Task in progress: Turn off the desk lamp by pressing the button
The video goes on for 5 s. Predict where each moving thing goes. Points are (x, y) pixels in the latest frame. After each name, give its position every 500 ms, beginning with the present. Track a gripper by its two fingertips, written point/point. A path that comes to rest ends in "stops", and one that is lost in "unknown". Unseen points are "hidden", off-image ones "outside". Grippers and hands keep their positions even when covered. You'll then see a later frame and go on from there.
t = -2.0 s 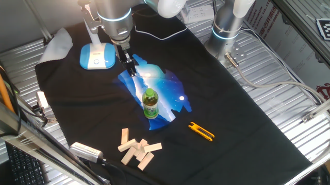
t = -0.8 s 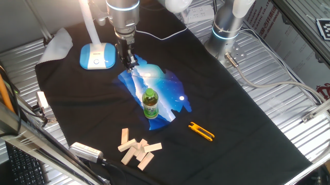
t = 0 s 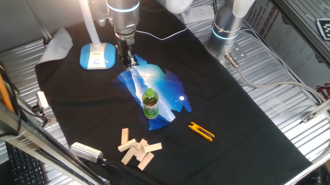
gripper: (127, 70)/(127, 70) (127, 72)/(127, 72) (125, 68)/(125, 68) (124, 62)/(124, 62) (123, 60)/(123, 60) (124, 60)/(124, 60) (123, 60)/(123, 60) (124, 60)/(124, 60) (123, 60)/(123, 60) (123, 60)/(123, 60) (119, 59)/(119, 59)

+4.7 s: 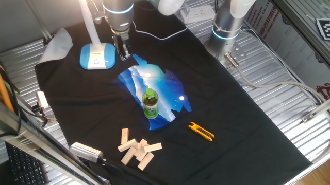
gripper: (123, 60)/(123, 60) (118, 59)/(118, 59) (114, 59)/(114, 59) (109, 60)/(109, 60) (106, 62)/(106, 62) (105, 62)/(105, 62) (103, 63)/(103, 63) (102, 63)/(102, 63) (101, 64)/(101, 64) stops

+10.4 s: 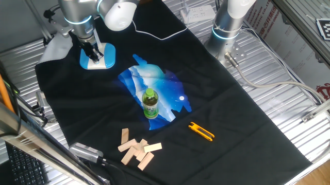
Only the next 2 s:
gripper: (96, 64)/(96, 64) (96, 64)/(96, 64) (99, 63)/(99, 63) (105, 69)/(105, 69) (114, 72)/(114, 72)

